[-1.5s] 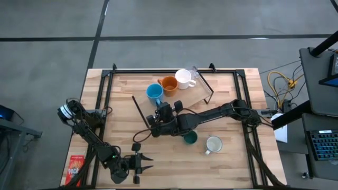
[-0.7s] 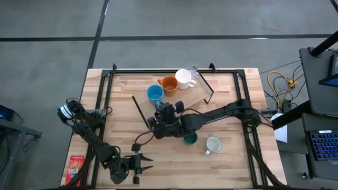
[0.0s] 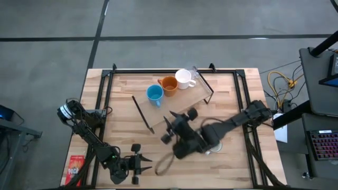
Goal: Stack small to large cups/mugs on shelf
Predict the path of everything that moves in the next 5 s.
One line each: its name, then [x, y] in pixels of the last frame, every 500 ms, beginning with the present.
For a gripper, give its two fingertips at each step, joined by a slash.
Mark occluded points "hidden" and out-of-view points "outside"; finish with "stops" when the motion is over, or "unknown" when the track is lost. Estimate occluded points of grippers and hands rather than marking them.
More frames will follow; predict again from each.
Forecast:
robot's left gripper: [152, 162]/[152, 166] [150, 164]/[150, 169] [149, 166]/[148, 171] [148, 170]/[147, 175] [152, 169]/[151, 173] [161, 156]/[161, 161] [165, 155]/[166, 160] [168, 160]/[169, 164] [168, 160]/[169, 165] stops
robot's right gripper: [164, 115]/[169, 111] [186, 149]/[189, 144] [210, 179]/[211, 174] [215, 180]/[216, 176] [210, 184]/[210, 177] [204, 177]/[206, 169] [203, 177]/[204, 170] [203, 162]/[203, 162] [209, 152]/[209, 152] [215, 140]/[215, 140] [234, 134]/[234, 134]

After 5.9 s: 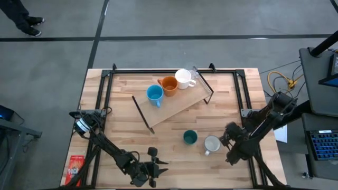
white mug with dark rim: [212, 144] [206, 147] [200, 148] [193, 148] [186, 147] [179, 147] [177, 147] [177, 147] [177, 146] [172, 143] [166, 143]
dark green cup: [190, 137] [190, 137] [188, 136] [185, 134] [183, 132] stops
robot's left gripper: [168, 164]/[168, 168] [168, 164]/[168, 168] [170, 166]/[170, 171] [169, 164]/[169, 169] [168, 159]/[168, 163] [167, 155]/[168, 159] [166, 152]/[167, 156] [168, 152]/[169, 156] [169, 153]/[170, 157] [169, 151]/[170, 153] [169, 152]/[169, 152]
robot's right gripper: [231, 127]/[231, 127] [222, 130]/[222, 130] [214, 138]/[214, 138] [203, 141]/[203, 141] [192, 149]/[192, 149] [185, 152]/[185, 152] [185, 152]/[185, 152] [184, 152]/[184, 152] stops

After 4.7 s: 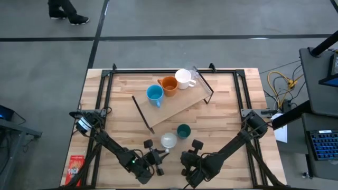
white mug with dark rim: [168, 141] [165, 145] [166, 160] [161, 154] [150, 140] [148, 130] [146, 120] [146, 113] [148, 113] stops
robot's left gripper: [168, 151]/[169, 152] [170, 156]/[170, 156] [169, 172]/[169, 172] [168, 171]/[168, 171] [157, 152]/[157, 152] [155, 128]/[155, 128] [154, 124]/[154, 124] [155, 123]/[155, 123] [156, 123]/[156, 123] stops

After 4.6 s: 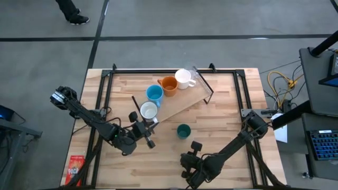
robot's left gripper: [158, 121]/[158, 121] [158, 120]/[158, 120] [157, 120]/[157, 120] [156, 119]/[157, 121] [157, 122]/[158, 124] [155, 121]/[156, 123] [153, 120]/[154, 122] [149, 119]/[150, 122] [145, 122]/[146, 125] [146, 123]/[147, 126] [148, 130]/[148, 133]

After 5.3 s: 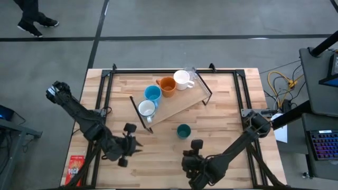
robot's left gripper: [143, 145]/[143, 148] [132, 157]/[132, 160] [132, 154]/[132, 157] [134, 154]/[133, 157] stops
robot's right gripper: [183, 151]/[184, 150] [186, 150]/[186, 144] [189, 141]/[189, 135] [185, 142]/[185, 136] [183, 141]/[183, 135] [182, 141]/[182, 136] [186, 146]/[186, 146] [187, 155]/[187, 155] [181, 133]/[181, 133] [186, 114]/[186, 114] [185, 106]/[185, 106]

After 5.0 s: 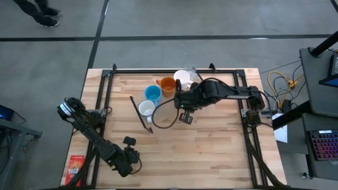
robot's left gripper: [135, 154]/[135, 157] [136, 155]/[135, 157] [136, 155]/[136, 157] [136, 155]/[136, 157] [137, 155]/[136, 158] [137, 155]/[136, 158] [143, 149]/[143, 152] [112, 155]/[111, 158] [117, 159]/[115, 161] [118, 160]/[117, 162] [121, 163]/[119, 165]
robot's right gripper: [185, 106]/[185, 106] [186, 100]/[186, 100] [188, 101]/[188, 101] [188, 100]/[188, 100] [188, 95]/[190, 91] [190, 94]/[192, 90] [211, 113]/[212, 111] [237, 132]/[237, 132] [228, 124]/[228, 124] [220, 134]/[220, 134] [206, 150]/[206, 150]

